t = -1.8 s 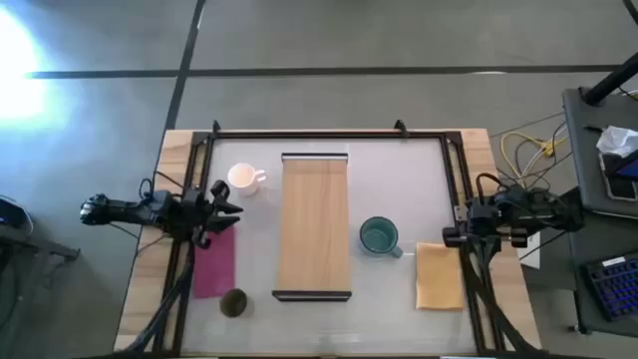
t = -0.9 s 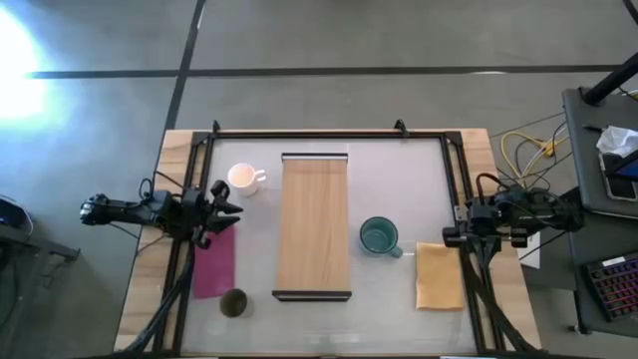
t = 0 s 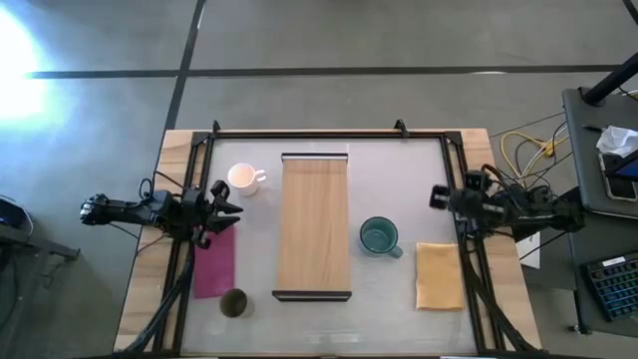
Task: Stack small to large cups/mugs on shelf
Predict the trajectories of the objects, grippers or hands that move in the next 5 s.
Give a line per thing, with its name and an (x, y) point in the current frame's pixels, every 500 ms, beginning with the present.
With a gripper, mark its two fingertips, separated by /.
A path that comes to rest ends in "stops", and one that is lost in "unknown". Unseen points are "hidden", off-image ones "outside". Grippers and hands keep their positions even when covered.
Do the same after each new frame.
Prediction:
robot's left gripper: (245, 212)/(242, 219) (239, 198)/(238, 204) (191, 150)/(190, 154) (232, 153)/(237, 157) (232, 163)/(237, 168) (235, 188)/(238, 194) (215, 228)/(215, 234) (219, 269)/(220, 275) (229, 291)/(230, 297) stops
robot's right gripper: (449, 195)/(449, 195) (447, 159)/(447, 159) (445, 141)/(445, 141) (418, 138)/(418, 138) (409, 142)/(409, 142) (406, 133)/(406, 133) (368, 140)/(373, 138) (383, 141)/(391, 140) (384, 148)/(392, 147) stops

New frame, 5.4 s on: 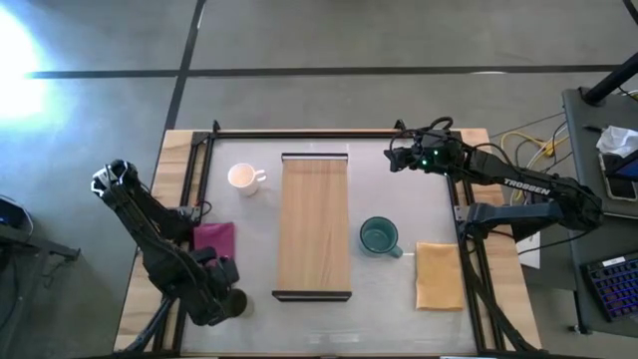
olive gray cup: (236, 304) (237, 304) (232, 289) (251, 231) (288, 173) (305, 166) (310, 167) stops
robot's left gripper: (229, 291)/(230, 297) (234, 291)/(236, 296) (234, 285)/(234, 285) (244, 212)/(244, 212) (285, 153)/(285, 153) (304, 150)/(304, 150) (305, 151)/(305, 151) (307, 153)/(307, 154) (309, 148)/(310, 154) (278, 137)/(281, 144) (263, 160)/(266, 167)
robot's right gripper: (384, 151)/(392, 150) (384, 151)/(393, 150) (384, 151)/(393, 150) (386, 154)/(395, 153) (375, 165)/(383, 164) (352, 170)/(352, 170) (331, 178)/(331, 178) (326, 177)/(326, 177) (324, 180)/(324, 180) (335, 179)/(336, 179) (383, 207)/(389, 202)

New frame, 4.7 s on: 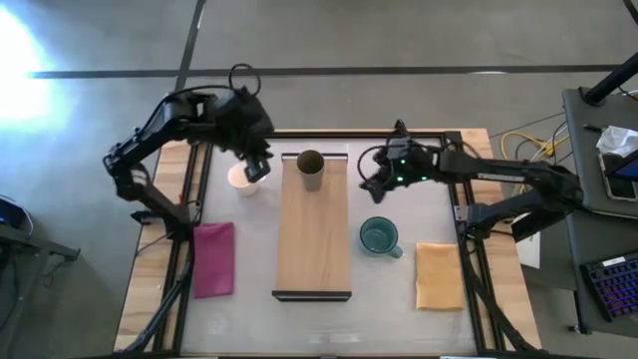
teal mug: (380, 237) (380, 237) (380, 237) (380, 237) (380, 237) (381, 237) (379, 213) (332, 203) (314, 216) (314, 213) (314, 210)
robot's left gripper: (269, 146)/(272, 153) (257, 165)/(260, 171) (247, 165)/(250, 172) (246, 163)/(250, 170) (247, 163)/(250, 170) (247, 165)/(250, 172) (245, 166)/(248, 173) (243, 168)/(246, 175) (237, 169)/(240, 176) stops
robot's right gripper: (361, 187)/(363, 185) (385, 218)/(391, 212) (383, 229)/(389, 223) (395, 237)/(406, 236) (387, 239)/(398, 241) (393, 237)/(393, 237) (390, 209)/(390, 209) (343, 195)/(343, 195) (325, 206)/(325, 206) (326, 199)/(327, 198) (324, 201)/(327, 199)

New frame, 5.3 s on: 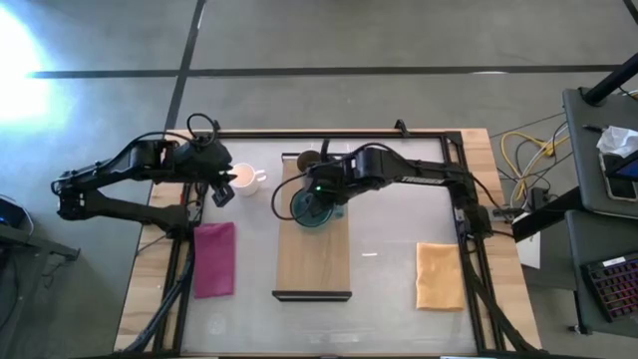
white mug: (245, 179) (245, 179) (245, 179) (245, 179) (244, 182) (239, 187) (245, 216) (269, 242) (297, 266) (310, 262) (313, 256)
robot's left gripper: (233, 167)/(237, 173) (232, 163)/(235, 169) (240, 151)/(242, 158) (241, 160)/(242, 165) (240, 165)/(240, 168) (236, 171)/(236, 171) (239, 200)/(239, 200) (259, 227)/(259, 227) (290, 247)/(290, 247) (306, 246)/(306, 246) (303, 235)/(303, 235)
robot's right gripper: (321, 199)/(329, 196) (353, 175)/(363, 171) (361, 178)/(373, 173) (361, 183)/(373, 176) (361, 183)/(373, 176) (361, 182)/(373, 175) (361, 184)/(372, 177) (363, 208)/(374, 202) (373, 242)/(384, 236) (356, 265)/(366, 258) (346, 271)/(355, 264)

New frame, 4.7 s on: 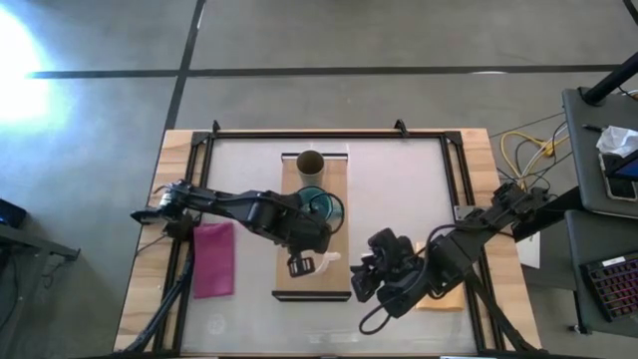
robot's left gripper: (308, 240)/(308, 240) (306, 234)/(306, 235) (306, 233)/(307, 236) (296, 223)/(297, 227) (280, 264)/(277, 269) (268, 213)/(266, 217) (248, 195)/(247, 199) (242, 206)/(241, 209) (250, 213)/(249, 215) (249, 190)/(249, 192) (251, 194)/(252, 196)
robot's right gripper: (352, 268)/(361, 261) (345, 271)/(355, 264) (344, 269)/(354, 262) (349, 263)/(356, 252) (368, 298)/(361, 278) (373, 229)/(366, 214) (395, 216)/(390, 203) (387, 221)/(384, 210) (402, 226)/(397, 215) (406, 229)/(399, 219) (393, 211)/(393, 203)

